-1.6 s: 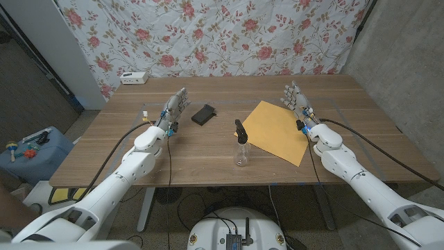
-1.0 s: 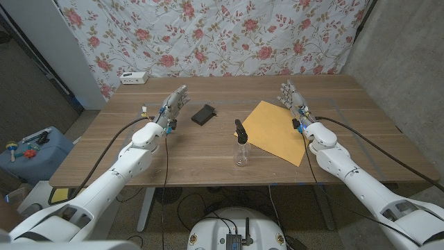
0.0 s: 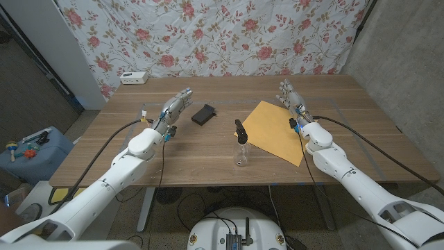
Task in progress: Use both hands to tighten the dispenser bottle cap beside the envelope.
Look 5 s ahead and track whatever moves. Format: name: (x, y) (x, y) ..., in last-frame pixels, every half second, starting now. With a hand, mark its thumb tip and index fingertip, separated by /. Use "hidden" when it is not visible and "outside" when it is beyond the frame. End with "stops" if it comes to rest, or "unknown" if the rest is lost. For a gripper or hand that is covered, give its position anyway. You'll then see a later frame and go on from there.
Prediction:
left robot hand: (191, 101)/(190, 88) (196, 105)/(194, 92) (201, 108)/(198, 97) (206, 113)/(202, 101) (210, 121)/(207, 107) (214, 128)/(213, 112) (218, 135)/(219, 117) (222, 142)/(225, 121) (225, 146)/(231, 124) (228, 150)/(236, 127) (231, 154)/(238, 130)

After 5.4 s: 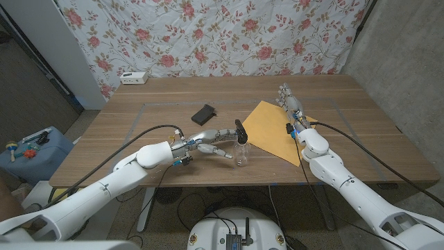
clear spray bottle with black cap: (241, 144) (241, 144) (241, 144) (241, 144) (241, 144) (241, 144) (240, 143) (240, 141) (239, 136) (239, 131) (242, 126)
left robot hand: (232, 157)/(240, 132) (235, 157)/(242, 133) (238, 159)/(244, 135) (240, 159)/(246, 137) (241, 160)/(247, 140) (242, 160)/(248, 141) (242, 160)/(248, 141) (241, 159)/(248, 139) (241, 153)/(247, 135) (242, 146)/(248, 129) (246, 141)/(250, 125)

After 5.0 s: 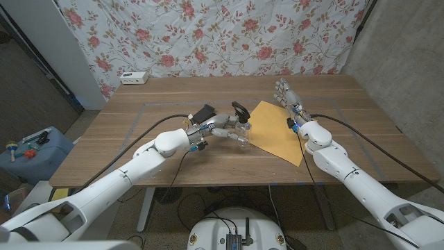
clear spray bottle with black cap: (242, 126) (246, 121) (250, 118) (252, 114) (251, 110) (250, 106) (248, 105) (246, 104) stops
left robot hand: (246, 141)/(250, 125) (249, 135)/(253, 120) (253, 132)/(255, 116) (254, 128)/(257, 113) (254, 124)/(256, 108) (253, 119)/(255, 105) (250, 119)/(253, 105) stops
right robot hand: (275, 96)/(282, 78) (277, 93)/(282, 75) (279, 90)/(281, 73) (281, 86)/(280, 70) (282, 83)/(278, 68) (283, 81)/(275, 69) (276, 76)/(271, 73) (274, 76)/(272, 76) (266, 78)/(267, 76) (258, 79)/(262, 77) (251, 80)/(257, 78)

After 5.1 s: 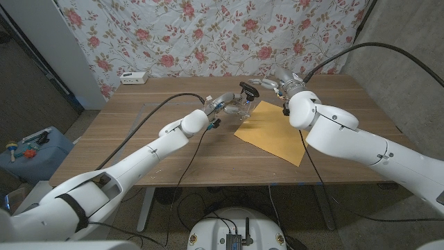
right robot hand: (250, 81)/(256, 78) (242, 83)/(253, 81) (242, 83)/(254, 82) (243, 83)/(256, 84) (244, 84)/(257, 86) (244, 85)/(258, 88) (244, 85)/(259, 88) (247, 83)/(260, 89) (250, 83)/(261, 91) stops

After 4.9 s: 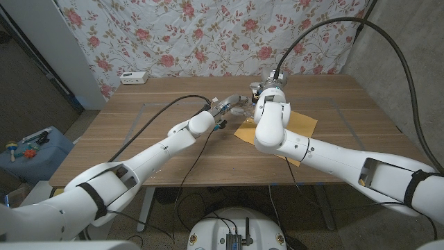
right robot hand: (250, 86)/(263, 93) (252, 86)/(264, 94) (253, 86)/(264, 94) (254, 85)/(264, 92) (253, 83)/(263, 87) (253, 82)/(262, 79) (255, 83)/(261, 73) (257, 86)/(261, 73) (259, 89)/(261, 73) (262, 90)/(262, 73) (262, 92)/(260, 74)

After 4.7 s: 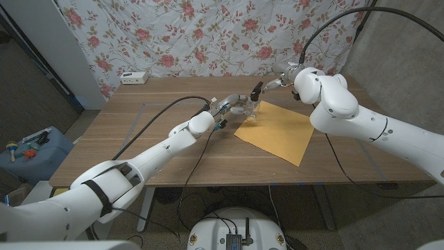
right robot hand: (263, 91)/(262, 72) (262, 92)/(259, 75) (260, 94)/(257, 78) (259, 94)/(257, 80) (259, 94)/(259, 84) (257, 96)/(261, 85) (256, 96)/(264, 85) (255, 95)/(266, 86) (254, 93)/(266, 87) (254, 91)/(266, 89) (255, 90)/(265, 91)

